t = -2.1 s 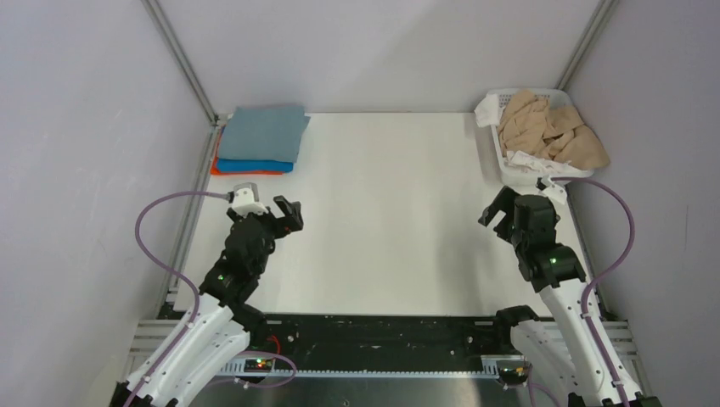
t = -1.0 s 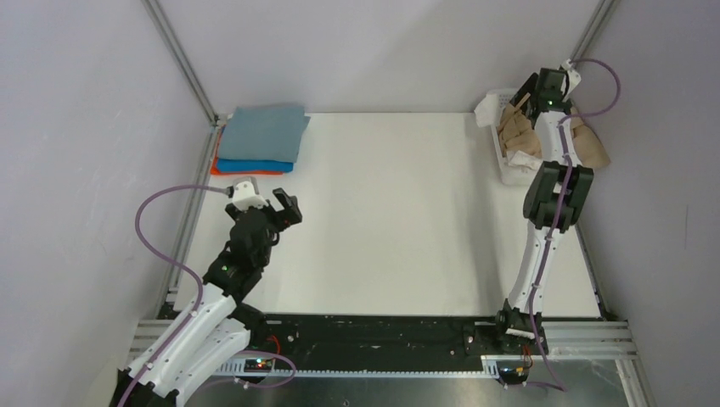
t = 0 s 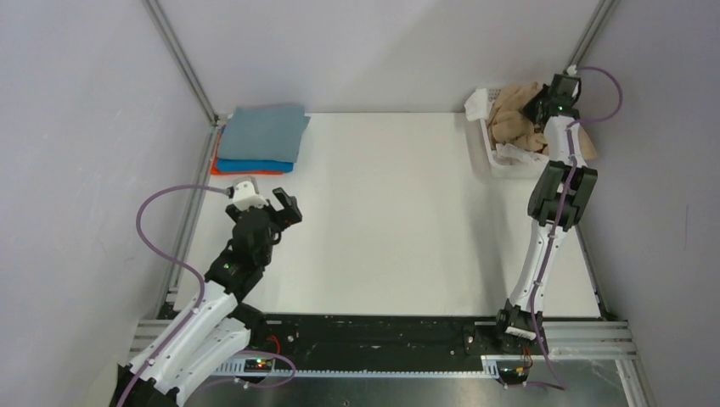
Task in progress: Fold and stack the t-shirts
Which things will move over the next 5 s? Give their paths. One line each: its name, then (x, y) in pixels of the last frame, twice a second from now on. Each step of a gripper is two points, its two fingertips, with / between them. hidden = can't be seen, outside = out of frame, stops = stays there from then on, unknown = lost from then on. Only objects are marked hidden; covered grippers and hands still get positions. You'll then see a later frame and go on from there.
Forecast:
tan t-shirt: (538, 121) (533, 88) (487, 70) (396, 143) (391, 225) (391, 225) (391, 225) (391, 225) (391, 224) (392, 211) (403, 193)
robot's left gripper: (262, 208)/(292, 197) (261, 207)/(291, 196) (259, 205)/(289, 194) (261, 208)/(290, 198) (279, 239)/(306, 228) (277, 278)/(301, 260) (297, 271)/(307, 262) (303, 271)/(303, 271) (302, 267)/(302, 267) (295, 206)/(295, 206) (247, 121)/(247, 121)
robot's right gripper: (523, 110)/(523, 110) (549, 16)/(549, 16) outside (453, 70)/(455, 70) (440, 193)/(473, 199) (413, 275)/(442, 266) (406, 284)/(434, 276) (405, 293)/(431, 283) (419, 287)/(420, 287) (463, 217)/(463, 217) (554, 99)/(554, 99)

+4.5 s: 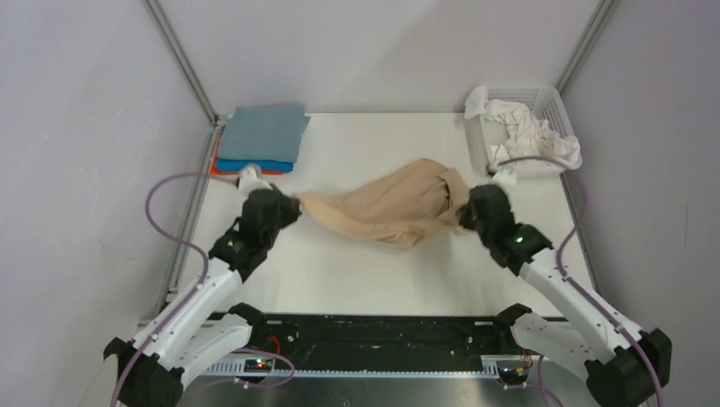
tan t-shirt: (393, 207) (404, 191) (407, 199) (391, 253) (377, 266) (374, 270) (374, 270) (374, 269) (375, 267) (375, 261) (380, 245)
robot's left gripper: (295, 199)/(295, 199) (243, 119)/(243, 119) (151, 149)/(151, 149) (233, 107)/(233, 107) (271, 183)/(300, 174) (279, 189)/(307, 178) (274, 238)/(303, 225) (271, 249)/(299, 236) (277, 243)/(304, 230) (286, 237)/(313, 225) (297, 214)/(323, 202)
robot's right gripper: (466, 210)/(466, 210) (560, 95)/(560, 95) (689, 84)/(689, 84) (549, 60)/(549, 60) (427, 154)/(452, 154) (420, 163)/(448, 169) (398, 182)/(421, 192) (382, 136)/(403, 146) (407, 188)/(435, 194) (436, 229)/(465, 236) (444, 204)/(472, 213)

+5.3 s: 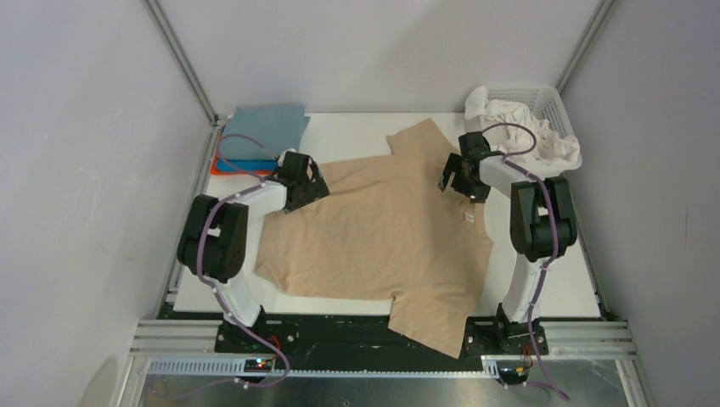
robot's left gripper: (298, 205)/(324, 193) (286, 206)/(312, 193) (260, 269)/(286, 249) (256, 287)/(278, 261) (261, 294)/(279, 271) (272, 272)/(274, 269) (275, 267)/(275, 267) (275, 268)/(275, 268) (275, 268)/(275, 268) (279, 266)/(279, 266) (274, 282)/(274, 282)
robot's right gripper: (445, 190)/(472, 200) (432, 190)/(462, 197) (430, 205)/(460, 212) (431, 209)/(461, 215) (434, 208)/(463, 215) (435, 208)/(464, 216) (422, 228)/(453, 228) (413, 343)/(428, 324) (432, 338)/(434, 336) (429, 312)/(429, 312) (436, 345)/(436, 345)

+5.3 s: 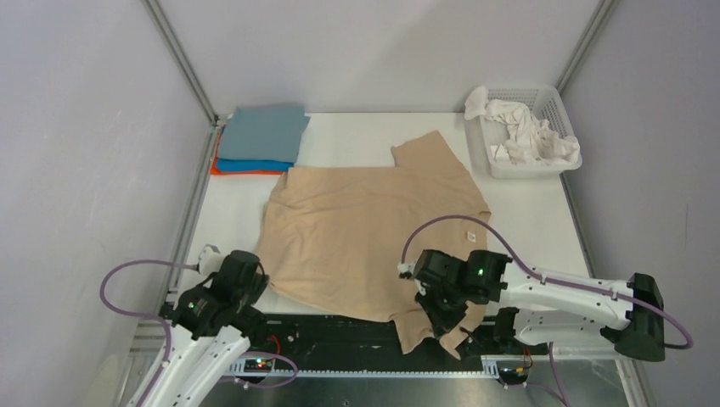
tan t-shirt: (381, 241) (383, 227) (386, 217) (384, 214) stops
robot's left gripper: (265, 278)/(265, 278) (277, 250)/(277, 250) (276, 233)/(276, 233) (271, 230)/(271, 230) (273, 218)/(275, 215) (276, 216)/(277, 214) (271, 218)/(285, 199) (249, 196)/(269, 170) (248, 234)/(268, 210) (248, 255)/(262, 230) (259, 238)/(261, 234)
robot's right gripper: (437, 334)/(437, 334) (437, 265)/(437, 265) (433, 227)/(433, 227) (430, 211)/(430, 211) (441, 206)/(441, 206) (449, 213)/(449, 213) (449, 209)/(452, 207) (446, 183)/(480, 177) (426, 239)/(453, 244) (435, 236)/(463, 246) (464, 241)/(490, 259)

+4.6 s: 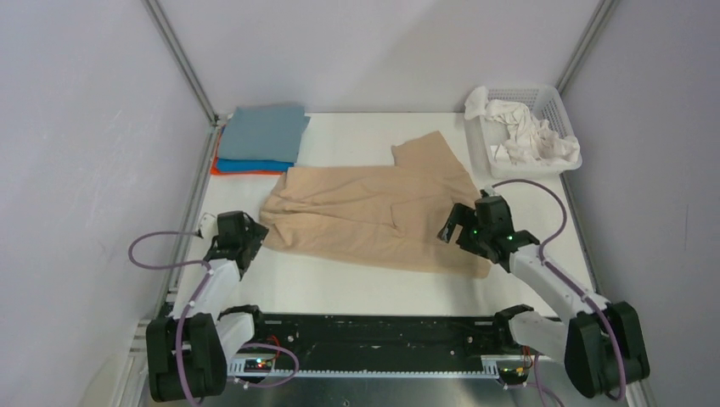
tan t-shirt: (379, 212) (379, 212) (377, 213) (375, 221) (375, 231) stops
robot's left gripper: (248, 255)/(261, 231) (261, 236)/(261, 236) (257, 248)/(257, 248) (245, 269)/(245, 269) (244, 284)/(244, 277) (218, 275)/(219, 242) (245, 211)/(266, 188) (261, 197)/(282, 181) (273, 194)/(293, 181) (284, 190)/(288, 188) (284, 189)/(284, 189)
robot's right gripper: (439, 235)/(467, 246) (465, 244)/(491, 263) (476, 262)/(476, 262) (484, 265)/(484, 265) (488, 276)/(490, 278) (495, 247)/(514, 274) (467, 194)/(494, 211) (454, 174)/(480, 187) (452, 174)/(478, 187) (452, 176)/(478, 189) (450, 168)/(477, 178)

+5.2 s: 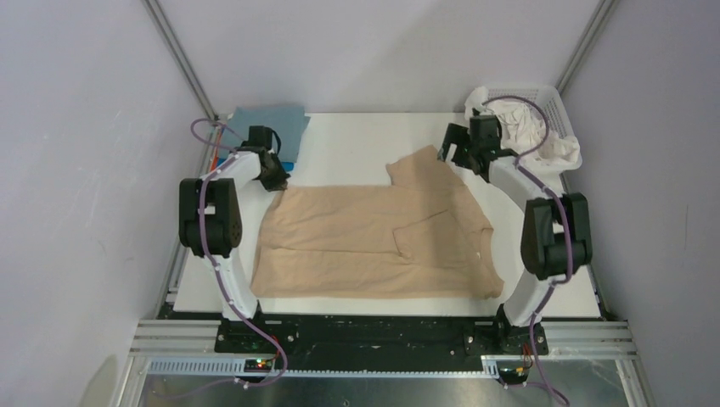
tan t-shirt: (377, 235) (377, 235) (377, 235) (377, 235) (377, 238) (376, 245) (373, 248) (372, 250) (372, 256) stops
robot's left gripper: (285, 187)/(285, 187) (287, 185)/(287, 185) (286, 188)/(286, 188) (286, 188)/(286, 188) (290, 197)/(290, 197) (281, 212)/(281, 212) (266, 206)/(266, 206) (266, 201)/(266, 201) (264, 224)/(264, 224) (262, 249)/(271, 239) (246, 258)/(266, 232)
robot's right gripper: (440, 154)/(468, 161) (415, 136)/(440, 142) (413, 151)/(432, 153) (423, 151)/(423, 151) (421, 162)/(421, 162) (437, 198)/(437, 198) (453, 197)/(453, 197) (454, 196)/(454, 196) (451, 204)/(451, 204) (447, 233)/(450, 232) (434, 273)/(468, 269)

